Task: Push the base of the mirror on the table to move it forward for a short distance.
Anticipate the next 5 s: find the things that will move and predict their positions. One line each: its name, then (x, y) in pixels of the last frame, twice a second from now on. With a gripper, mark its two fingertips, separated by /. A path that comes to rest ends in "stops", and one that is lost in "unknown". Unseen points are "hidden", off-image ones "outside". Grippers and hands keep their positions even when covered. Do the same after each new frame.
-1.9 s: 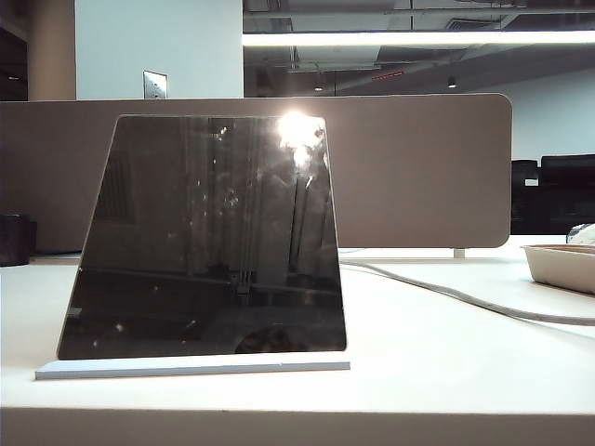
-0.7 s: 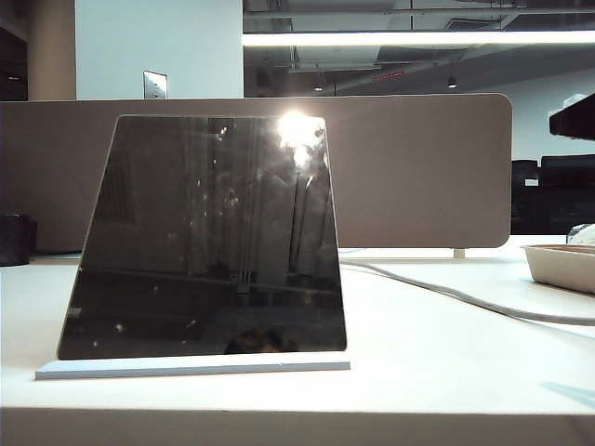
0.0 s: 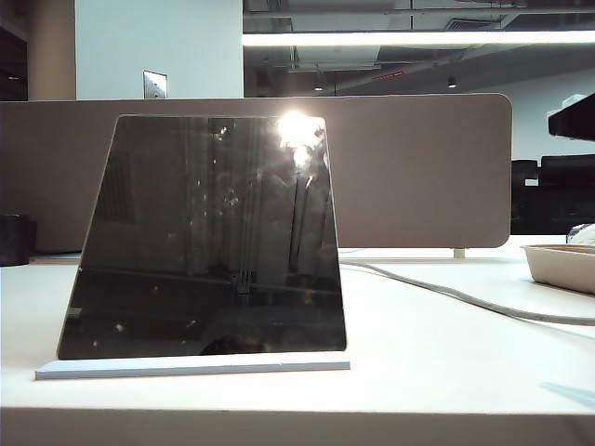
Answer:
square mirror on a white stand: (206, 247) (206, 247) (206, 247) (206, 247) (206, 247) (206, 247) (206, 247) (206, 247) (209, 246) (219, 243) (218, 240)
robot's left gripper: outside outside outside (138, 251)/(138, 251) (230, 331)/(230, 331) (242, 370)/(242, 370) (241, 378)/(241, 378) (233, 383)/(233, 383) (234, 377)/(234, 377) (248, 364)/(248, 364) (243, 353)/(243, 353)

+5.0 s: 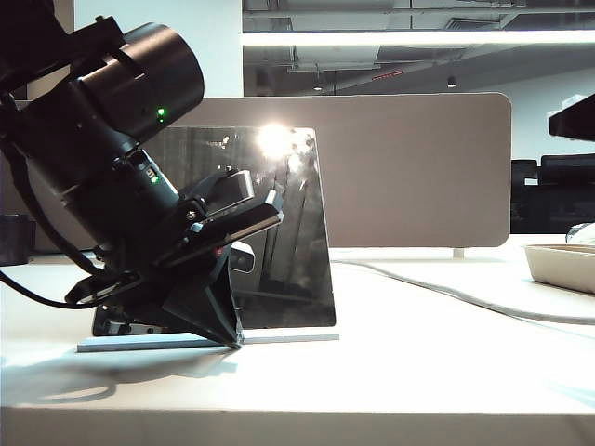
square mirror on a white stand: (218, 240) (212, 237) (214, 234) (219, 231) (214, 230) (207, 228) stops
robot's left gripper: (240, 352)/(240, 352) (221, 343)/(221, 343) (231, 334)/(231, 334) (233, 320)/(233, 320) (217, 316)/(217, 316) (201, 311)/(201, 311) (197, 304)/(197, 304) (200, 298)/(200, 298) (189, 295)/(189, 295) (189, 297)/(189, 297) (157, 254)/(157, 254)

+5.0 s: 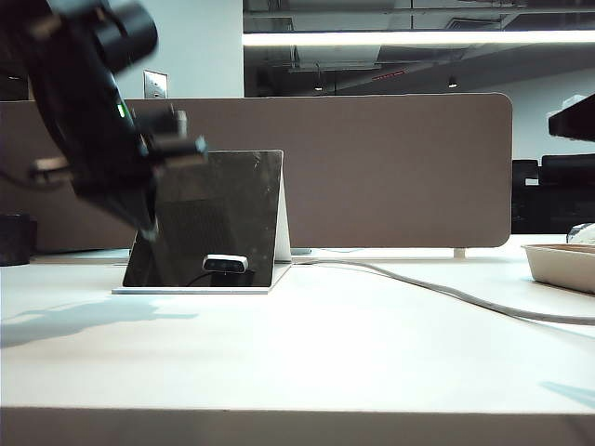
robot's left gripper: (153, 240)/(153, 240) outside outside outside outside outside outside outside stops
robot's right gripper: (543, 126)/(544, 126) (543, 126)/(544, 126) (543, 126)/(544, 126) (543, 126)/(544, 126) (543, 126)/(544, 126) (543, 126)/(544, 126) (543, 126)/(544, 126) (543, 126)/(544, 126) (543, 126)/(544, 126) (578, 135)/(578, 135) outside

